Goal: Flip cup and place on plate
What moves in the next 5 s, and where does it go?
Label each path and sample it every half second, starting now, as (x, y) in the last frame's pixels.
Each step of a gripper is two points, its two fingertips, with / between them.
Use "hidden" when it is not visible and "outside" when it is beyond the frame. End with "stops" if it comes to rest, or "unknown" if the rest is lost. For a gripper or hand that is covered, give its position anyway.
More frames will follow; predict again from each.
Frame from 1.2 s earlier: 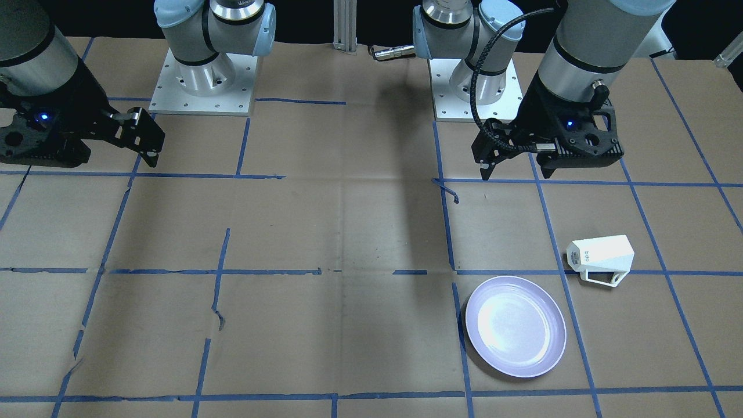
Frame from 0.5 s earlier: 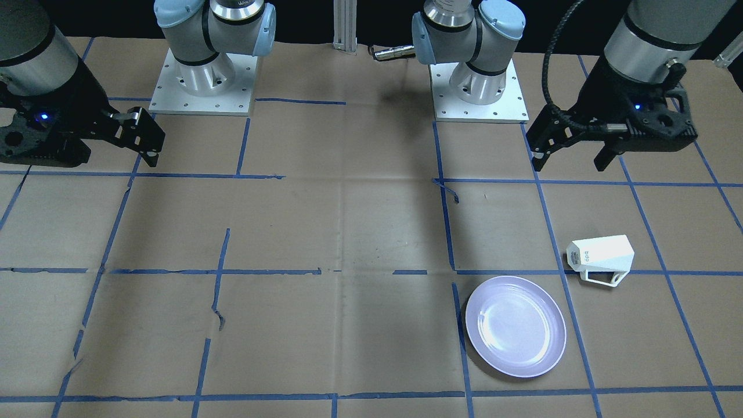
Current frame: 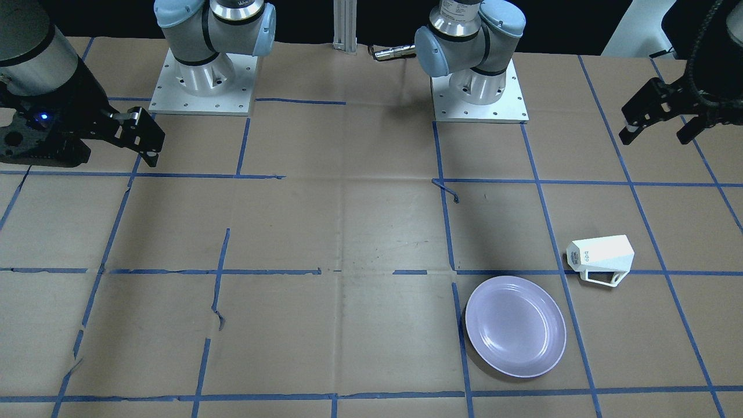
robot's left gripper: (677, 141)/(623, 142) (737, 130)/(690, 122) outside/(725, 126) (728, 187)/(711, 173) (685, 225)/(676, 210) (650, 240)/(644, 225) (632, 249)/(627, 233) (614, 253)/(610, 239) (601, 252)/(600, 249) (613, 246)/(613, 245) (596, 254)/(595, 253)

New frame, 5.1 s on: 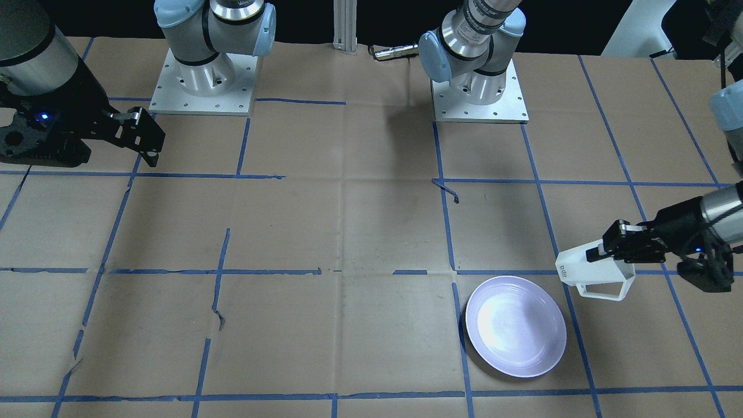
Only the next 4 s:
white faceted cup: (593, 268) (561, 298) (534, 321) (525, 321) (516, 322) (515, 319) stops
robot's left gripper: (589, 257)/(588, 256) (543, 282)/(541, 281) (518, 301)/(516, 300) (499, 307)/(497, 306) (507, 308)/(493, 301) (535, 289)/(489, 273) (546, 228)/(491, 217) (544, 181)/(487, 174) (533, 173)/(477, 165)

